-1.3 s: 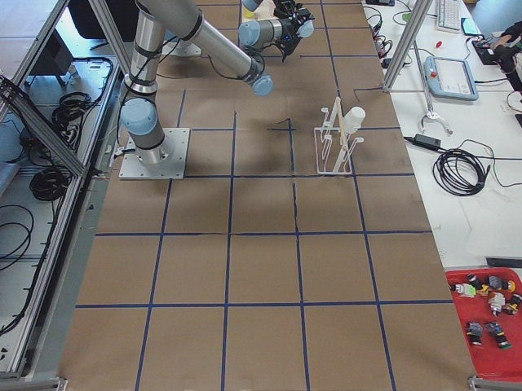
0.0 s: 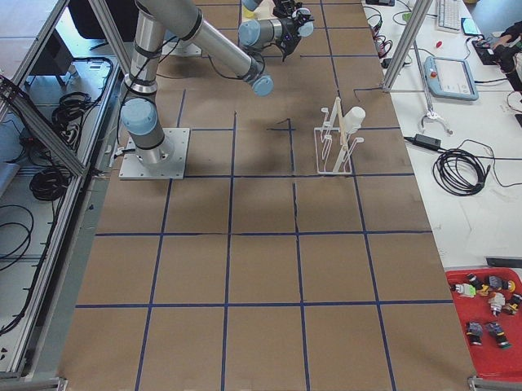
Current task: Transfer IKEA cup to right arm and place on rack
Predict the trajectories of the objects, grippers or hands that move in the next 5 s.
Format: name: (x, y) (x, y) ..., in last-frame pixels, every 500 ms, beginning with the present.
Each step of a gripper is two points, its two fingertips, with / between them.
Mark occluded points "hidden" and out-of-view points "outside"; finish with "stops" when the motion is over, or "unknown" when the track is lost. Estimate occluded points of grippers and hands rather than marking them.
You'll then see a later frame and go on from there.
light blue cup: (305, 27) (305, 26) (304, 26) (305, 25) (315, 33) (325, 40) (336, 49) (346, 78) (356, 102) (365, 120) (367, 127)
robot's left gripper: (298, 25)/(296, 25) (301, 23)/(292, 25) (302, 20)/(289, 21) (304, 11)/(289, 13) (308, 4)/(292, 6) outside outside/(328, 0) outside/(322, 3) outside outside outside
robot's right gripper: (313, 21)/(306, 33) (313, 20)/(305, 33) (313, 19)/(305, 32) (313, 19)/(305, 32) (320, 23)/(312, 36) (334, 28)/(327, 43) (345, 38)/(341, 56) (354, 67)/(353, 86) (361, 95)/(362, 111) (371, 114)/(375, 128) (376, 123)/(379, 138)

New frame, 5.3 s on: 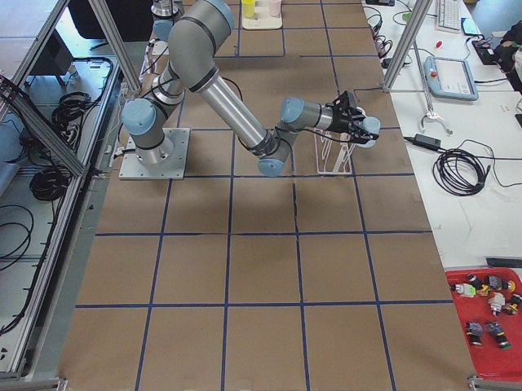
light blue cup: (369, 131) (366, 133) (362, 135) (358, 142) (356, 147) stops
robot's right gripper: (374, 123)/(378, 137) (372, 122)/(376, 136) (368, 126)/(372, 140) (365, 124)/(371, 143) (369, 119)/(374, 138) (371, 97)/(377, 117) (351, 75)/(356, 95) (309, 66)/(310, 86) (275, 60)/(274, 79) (265, 47)/(265, 66) (269, 48)/(270, 64)

